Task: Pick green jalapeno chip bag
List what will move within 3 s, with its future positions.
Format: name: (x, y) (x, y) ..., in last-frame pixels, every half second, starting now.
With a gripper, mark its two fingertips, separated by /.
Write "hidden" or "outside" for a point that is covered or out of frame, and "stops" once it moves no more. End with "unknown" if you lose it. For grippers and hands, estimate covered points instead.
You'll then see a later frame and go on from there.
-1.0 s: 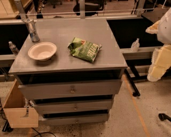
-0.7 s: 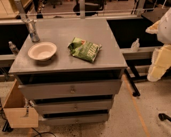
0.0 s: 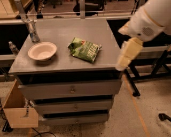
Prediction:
robot gripper: (119, 69)/(119, 31) (90, 55)/(95, 23) (75, 50)/(82, 22) (71, 51)/(77, 26) (75, 55)/(82, 33) (79, 55)/(85, 39) (83, 48)/(85, 43)

